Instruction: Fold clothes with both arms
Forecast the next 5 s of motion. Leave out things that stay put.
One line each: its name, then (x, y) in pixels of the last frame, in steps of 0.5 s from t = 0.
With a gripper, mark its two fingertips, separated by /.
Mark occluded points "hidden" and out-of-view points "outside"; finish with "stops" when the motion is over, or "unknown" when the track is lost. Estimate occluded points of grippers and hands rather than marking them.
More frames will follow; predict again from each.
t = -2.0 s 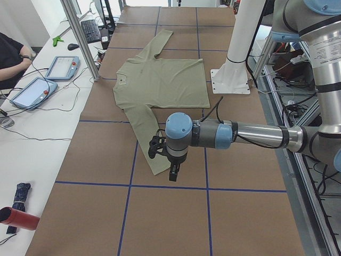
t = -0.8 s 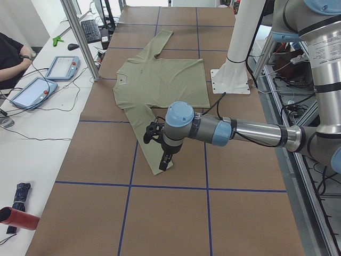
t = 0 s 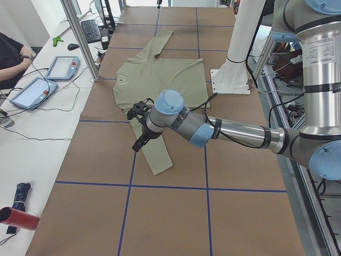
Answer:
robot's right gripper: (159, 9)/(158, 6) (160, 23)/(160, 20) (162, 30)/(162, 26) (163, 31)/(162, 28) (163, 32)/(163, 29) (163, 32)/(163, 30) (163, 32)/(163, 30) (163, 32)/(163, 30) (163, 32)/(163, 30) (162, 31)/(162, 31) (159, 24)/(159, 24)

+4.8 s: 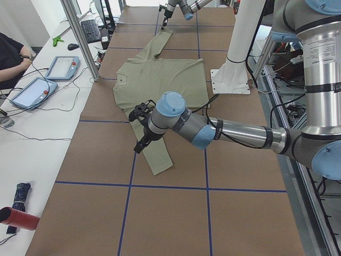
robot's right gripper: (161, 28)/(161, 28) (156, 19)/(156, 19) (147, 18)/(147, 18) (142, 30)/(142, 30) (134, 48)/(135, 48) (139, 63)/(139, 63) (139, 70)/(139, 69) (140, 76)/(141, 76) (137, 77)/(141, 73) (129, 71)/(136, 64) (130, 53)/(134, 47)

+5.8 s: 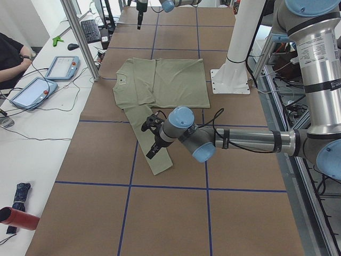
olive long-sleeved shirt: (156, 95) (156, 95) (156, 95) (156, 95) (156, 95) (156, 95) (156, 93) (157, 91) (157, 88) (157, 86) (158, 85)
robot's left gripper: (156, 160)/(166, 148) (162, 169)/(172, 158) (163, 170)/(173, 160) (164, 170)/(174, 161) (166, 169)/(172, 163) (167, 167)/(171, 164) (169, 157)/(169, 156) (151, 131)/(151, 131) (132, 92)/(132, 91) (133, 56)/(133, 55) (144, 51)/(144, 51)
robot's right gripper: (147, 21)/(146, 16) (154, 15)/(152, 10) (154, 15)/(153, 10) (154, 15)/(153, 10) (154, 15)/(153, 10) (154, 15)/(153, 10) (154, 15)/(153, 10) (156, 11)/(154, 6) (159, 8)/(157, 3) stops

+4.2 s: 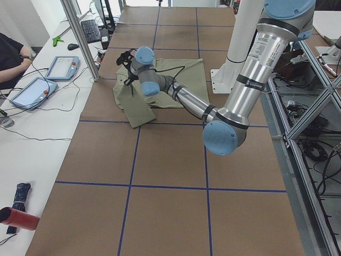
robot's left gripper: (130, 74)/(130, 73) (135, 51)/(136, 51) (149, 53)/(149, 52) (156, 57)/(158, 52) (152, 61)/(158, 53) (148, 71)/(154, 63) (144, 78)/(153, 70) (140, 87)/(151, 79) stops
robot's right gripper: (160, 7)/(158, 2) (161, 7)/(159, 2) (161, 7)/(159, 2) (161, 7)/(159, 2) (159, 9)/(156, 4) (152, 25)/(150, 20) (146, 48)/(146, 41) (146, 67)/(145, 59) (147, 73)/(147, 66) (149, 75)/(148, 69) (148, 75)/(148, 70)

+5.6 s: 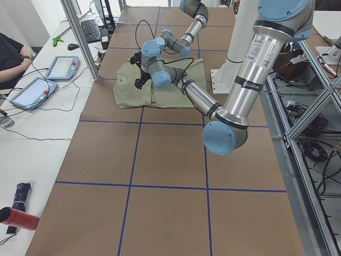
robot's left gripper: (140, 88)/(151, 81) (140, 88)/(152, 81) (140, 88)/(152, 81) (140, 89)/(152, 81) (140, 89)/(152, 81) (140, 89)/(152, 81) (141, 89)/(152, 81) (141, 89)/(152, 81) (141, 87)/(151, 78) (157, 88)/(162, 77) (180, 93)/(182, 81)
robot's right gripper: (147, 75)/(147, 70) (148, 75)/(147, 71) (148, 75)/(147, 72) (148, 74)/(148, 73) (147, 73)/(147, 72) (146, 66)/(146, 66) (144, 62)/(144, 61) (143, 60)/(143, 60) (144, 62)/(143, 56) (161, 52)/(161, 46) (182, 51)/(184, 47)

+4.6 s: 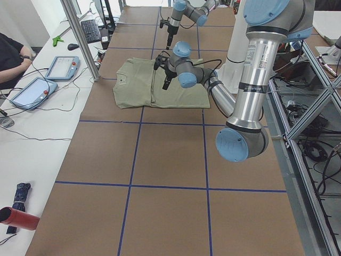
robot's left gripper: (163, 89)/(168, 77) (186, 96)/(186, 84) (202, 105)/(200, 94) (207, 109)/(204, 100) (207, 108)/(205, 100) (207, 108)/(205, 100) (207, 108)/(206, 101) (207, 106)/(207, 103) (207, 104)/(207, 104) (207, 94)/(207, 94) (207, 87)/(207, 86)
robot's right gripper: (167, 51)/(167, 45) (186, 52)/(188, 47) (193, 53)/(195, 50) (193, 53)/(195, 50) (193, 53)/(195, 50) (193, 53)/(195, 50) (193, 53)/(195, 50) (194, 54)/(195, 50) (194, 54)/(196, 51) (195, 56)/(198, 53) (198, 60)/(201, 57)

